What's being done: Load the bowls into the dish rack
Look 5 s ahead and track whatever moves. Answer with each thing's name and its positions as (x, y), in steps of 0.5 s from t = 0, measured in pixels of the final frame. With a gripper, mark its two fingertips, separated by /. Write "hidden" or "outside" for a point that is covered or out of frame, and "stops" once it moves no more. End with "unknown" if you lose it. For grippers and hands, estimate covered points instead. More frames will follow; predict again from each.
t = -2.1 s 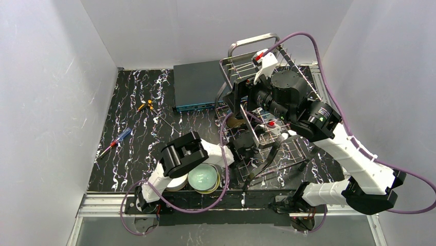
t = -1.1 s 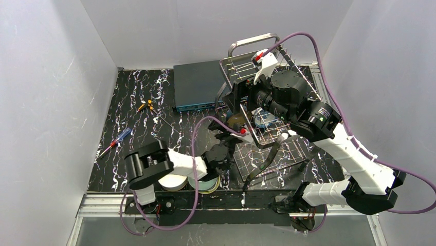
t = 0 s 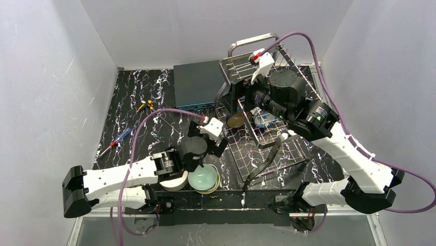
white bowl: (172, 175) (172, 175) (172, 175) (172, 175) (172, 175) (175, 170) (175, 158) (173, 140) (180, 113) (189, 97) (192, 102)
left gripper: (193, 123)/(225, 141) (188, 122)/(207, 142) (180, 127)/(181, 148) (171, 151)/(161, 166) (168, 167)/(158, 174) (168, 167)/(161, 171) (166, 158)/(161, 163) (162, 144)/(158, 148) (169, 117)/(165, 123) (178, 99)/(173, 106) (181, 101)/(176, 111)
right gripper: (219, 99)/(232, 116) (218, 99)/(230, 116) (216, 99)/(229, 117) (216, 99)/(228, 117) (215, 99)/(228, 117) (215, 99)/(228, 117) (215, 99)/(228, 117) (214, 100)/(227, 117) (203, 105)/(217, 118) (192, 109)/(207, 117) (192, 107)/(204, 114)

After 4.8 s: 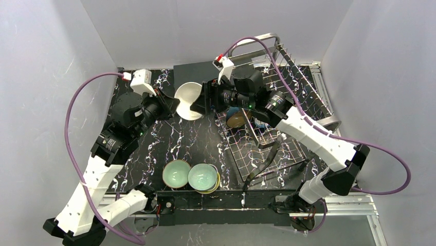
white bowl: (190, 101) (195, 106) (194, 110) (195, 116) (195, 119) (194, 121) (193, 123) (201, 125) (211, 126) (226, 129) (242, 133)
left gripper: (180, 101)/(175, 109) (184, 101)/(176, 114) (186, 112)/(175, 130) (192, 126)/(176, 141) (197, 128)/(181, 138) (196, 130)/(182, 138) (195, 132)/(182, 139) (203, 132)/(191, 137) (213, 130)/(204, 135) (227, 133)/(220, 137) (243, 137)/(237, 141)
right gripper: (190, 107)/(203, 114) (195, 107)/(206, 113) (192, 111)/(205, 116) (190, 116)/(205, 121) (189, 119)/(204, 122) (191, 118)/(207, 123) (192, 117)/(209, 124) (196, 114)/(212, 113) (200, 111)/(214, 98) (205, 109)/(218, 92) (210, 108)/(223, 92)

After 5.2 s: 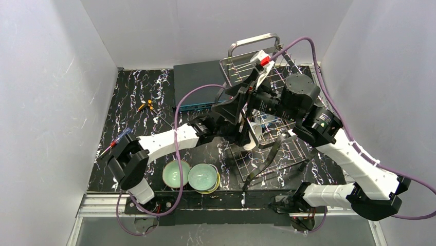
white bowl: (250, 135) (259, 134) (267, 134) (269, 134) (262, 132) (243, 127) (224, 122) (206, 117) (191, 113) (201, 114) (203, 117)
left gripper: (251, 139)/(245, 143) (258, 138)/(253, 142) (265, 136)/(260, 141) (266, 135)/(260, 140) (258, 132)/(253, 138) (238, 125)/(233, 134) (218, 118)/(213, 130) (197, 111)/(193, 126) (182, 105)/(178, 123) (188, 108)/(181, 130) (192, 120)/(177, 143)
right gripper: (212, 108)/(225, 91) (212, 109)/(226, 92) (213, 109)/(227, 92) (214, 109)/(228, 92) (213, 109)/(227, 94) (209, 110)/(224, 101) (205, 111)/(221, 109) (201, 113)/(218, 116) (198, 113)/(215, 121) stops

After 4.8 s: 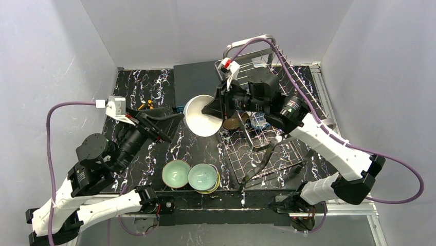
white bowl: (203, 116) (204, 120) (204, 120) (205, 127) (215, 137) (233, 139) (249, 136) (262, 133) (267, 132) (272, 131) (274, 131)
left gripper: (184, 114)/(171, 140) (208, 132)/(189, 148) (212, 130)/(195, 143) (212, 136)/(199, 147) (222, 144)/(211, 153) (237, 144)/(230, 154) (250, 139)/(245, 149) (260, 136)/(256, 144) (267, 135)/(262, 142) (272, 136)/(268, 143) (276, 136)/(271, 144)
right gripper: (202, 111)/(215, 118) (200, 115)/(215, 120) (202, 114)/(216, 120) (204, 114)/(215, 104) (205, 112)/(217, 95) (210, 111)/(224, 94) (214, 111)/(229, 94) (218, 111)/(232, 94) stops

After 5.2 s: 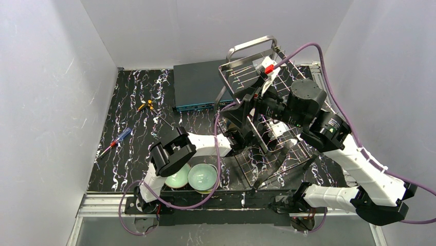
white bowl: (275, 131) (275, 131) (275, 131) (275, 131) (256, 135) (248, 137) (247, 137) (247, 137) (247, 137) (247, 137) (251, 136)
metal wire dish rack: (273, 115) (273, 115) (273, 115) (273, 115) (252, 120) (242, 123) (241, 123) (241, 123) (241, 123) (241, 123) (246, 121)
left gripper: (277, 137)/(272, 145) (277, 135)/(274, 147) (273, 133)/(273, 149) (256, 134)/(262, 153) (229, 140)/(238, 161) (219, 141)/(228, 164) (204, 141)/(220, 164) (183, 139)/(208, 155) (175, 136)/(200, 147) (195, 132)/(203, 151) (204, 127)/(205, 144)
right gripper: (219, 112)/(234, 94) (219, 112)/(234, 94) (220, 112)/(234, 94) (221, 113)/(235, 96) (219, 114)/(233, 97) (214, 109)/(229, 115) (227, 84)/(239, 97) (260, 69)/(274, 80) (289, 77)/(303, 88) (282, 104)/(290, 117) (281, 121)/(288, 131)

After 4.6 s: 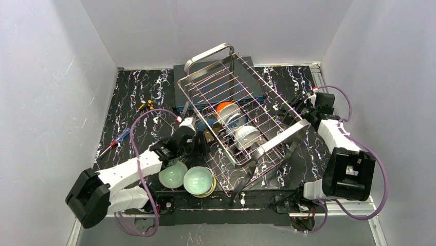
metal wire dish rack: (241, 123) (247, 121) (251, 118) stops
green bowl with brown rim: (173, 174) (173, 174) (173, 174) (173, 174) (173, 174) (173, 174) (173, 174) (173, 174) (174, 173) (176, 168) (175, 161)
left gripper: (201, 131)/(206, 150) (205, 126)/(206, 143) (209, 122)/(209, 137) (212, 118)/(213, 134) (198, 121)/(202, 143) (188, 126)/(194, 150) (181, 132)/(187, 155) (174, 140)/(178, 162) (170, 164)/(160, 173) (171, 169)/(165, 175) (170, 162)/(164, 169)
right gripper: (281, 111)/(288, 123) (282, 122)/(288, 131) (282, 124)/(288, 133) (280, 122)/(286, 132) (279, 119)/(286, 131) (279, 118)/(286, 131) (279, 118)/(286, 131) (279, 118)/(286, 131) (278, 118)/(286, 131) (277, 115)/(285, 129) (275, 111)/(284, 127)

